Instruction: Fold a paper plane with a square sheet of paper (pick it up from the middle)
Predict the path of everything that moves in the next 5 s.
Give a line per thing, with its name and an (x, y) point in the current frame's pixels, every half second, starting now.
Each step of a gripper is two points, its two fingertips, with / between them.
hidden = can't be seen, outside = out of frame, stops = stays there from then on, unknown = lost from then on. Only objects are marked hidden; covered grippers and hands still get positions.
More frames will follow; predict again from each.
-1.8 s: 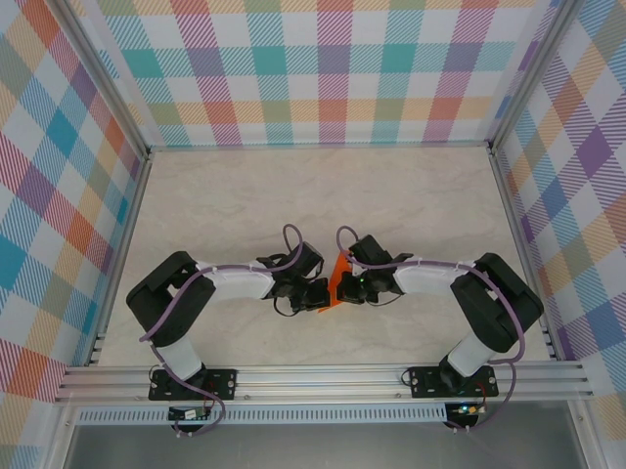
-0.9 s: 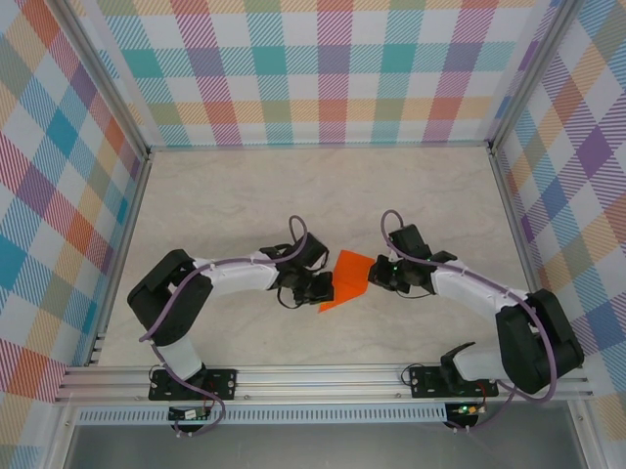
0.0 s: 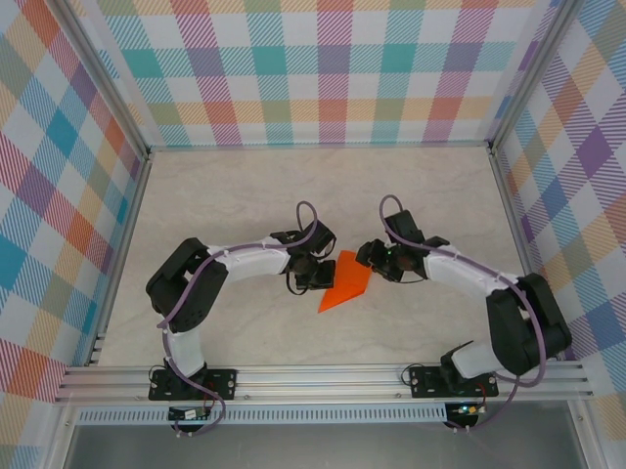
robot's left gripper: (328, 285)/(328, 285) (328, 285)/(328, 285) (328, 285)/(328, 285) (326, 283)/(326, 283) (312, 275)/(330, 274) (310, 274)/(331, 280) (321, 277)/(337, 291) (328, 284)/(341, 297) (333, 289)/(339, 296) stops
robot's right gripper: (359, 260)/(373, 269) (358, 276)/(370, 286) (353, 277)/(362, 285) (347, 283)/(351, 286) (352, 282)/(352, 282) (349, 274)/(349, 274) (348, 277)/(348, 277) (348, 280)/(348, 280) stops

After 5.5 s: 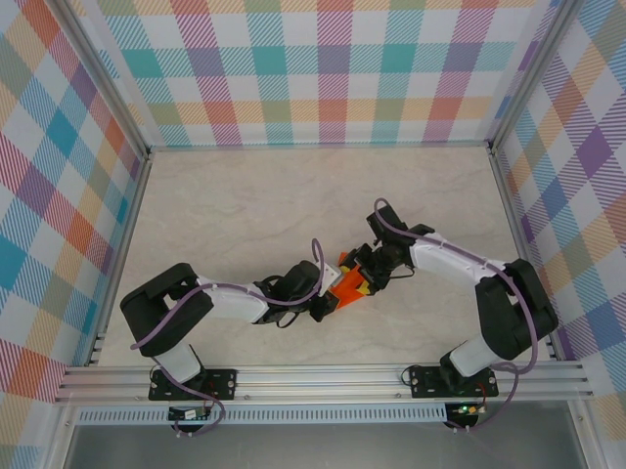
robot's left gripper: (334, 298)/(337, 300) (332, 299)/(333, 301) (332, 283)/(333, 285) (324, 270)/(325, 272) (329, 266)/(331, 268) (334, 291)/(336, 292) (337, 297)/(338, 299) (336, 298)/(338, 301) (337, 297)/(342, 301) (333, 295)/(341, 301) (331, 298)/(339, 303)
robot's right gripper: (342, 273)/(356, 287) (353, 266)/(369, 282) (364, 260)/(380, 278) (367, 258)/(384, 275) (370, 258)/(387, 276) (365, 269)/(381, 287) (353, 265)/(367, 283) (348, 270)/(358, 283) (351, 279)/(356, 285) stops

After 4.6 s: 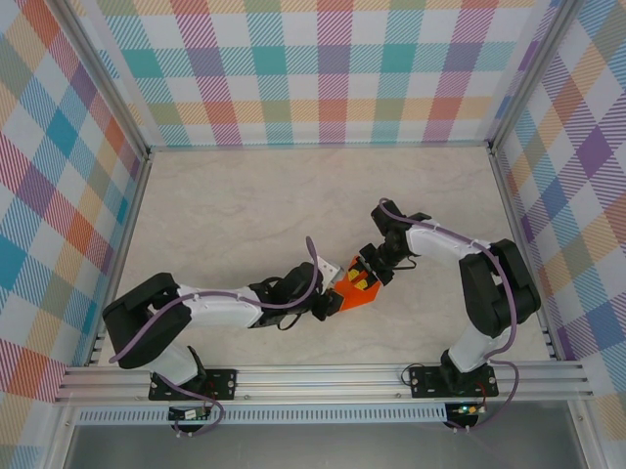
robot's left gripper: (333, 292)/(341, 298) (332, 299)/(340, 305) (331, 297)/(342, 305) (336, 299)/(345, 306) (339, 301)/(342, 303) (345, 304)/(346, 305) (352, 310)/(352, 310) (351, 307)/(351, 307) (351, 306)/(351, 306) (344, 306)/(353, 306) (340, 295)/(348, 295)
robot's right gripper: (351, 280)/(355, 285) (350, 280)/(354, 286) (350, 280)/(353, 285) (349, 280)/(353, 285) (347, 276)/(355, 286) (350, 264)/(365, 280) (366, 280)/(381, 291) (363, 285)/(374, 292) (359, 285)/(370, 291) stops

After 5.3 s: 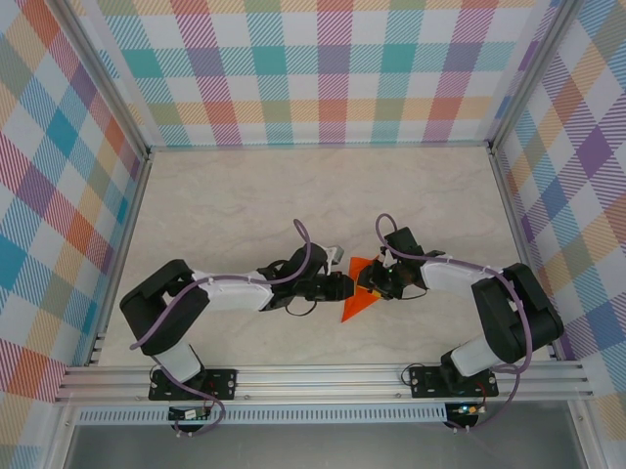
robot's left gripper: (350, 289)/(354, 289) (354, 295)/(355, 295) (352, 299)/(352, 299) stops
robot's right gripper: (360, 284)/(369, 290) (360, 284)/(370, 290) (360, 284)/(370, 290) (360, 285)/(371, 290) (361, 285)/(371, 291) (361, 286)/(371, 291) (361, 289)/(371, 293) (360, 289)/(371, 294) (359, 285)/(370, 290) (364, 283)/(375, 288) (355, 276)/(357, 276)

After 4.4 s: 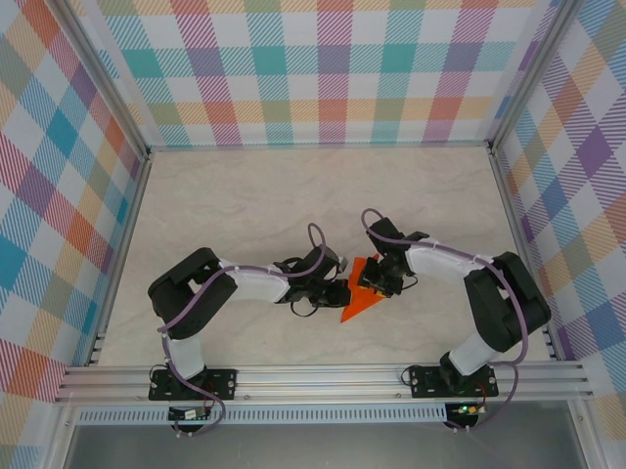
robot's left gripper: (348, 300)/(348, 300) (348, 301)/(348, 301) (348, 301)/(348, 301) (348, 300)/(348, 300) (343, 291)/(345, 291) (353, 289)/(355, 289) (348, 301)/(349, 301) (349, 303)/(349, 302) (350, 303)/(350, 303) (349, 300)/(349, 300) (355, 304)/(356, 304)
robot's right gripper: (363, 286)/(374, 291) (357, 275)/(359, 276) (358, 280)/(359, 281) stops

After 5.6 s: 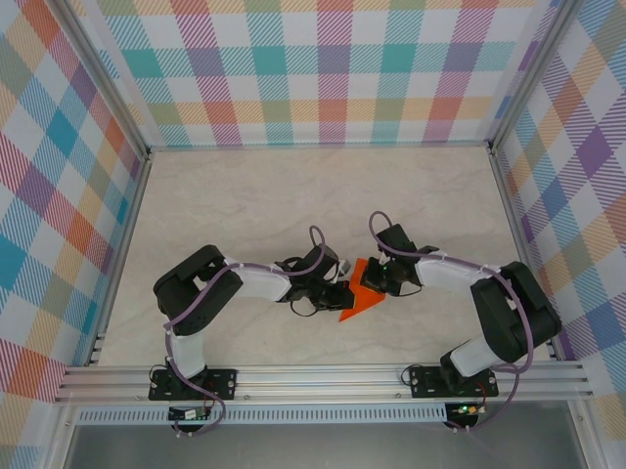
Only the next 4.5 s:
robot's left gripper: (353, 307)/(354, 307) (353, 307)/(353, 307) (352, 308)/(352, 308) (351, 308)/(351, 308) (351, 308)/(351, 308) (351, 308)/(351, 308) (351, 308)/(351, 308) (351, 308)/(351, 308) (348, 308)/(349, 308) (343, 314)/(345, 314)
robot's right gripper: (363, 284)/(364, 284) (358, 289)/(358, 289) (362, 290)/(362, 290) (379, 278)/(379, 278) (359, 287)/(360, 287) (376, 275)/(376, 275) (388, 257)/(388, 257) (357, 286)/(357, 286) stops

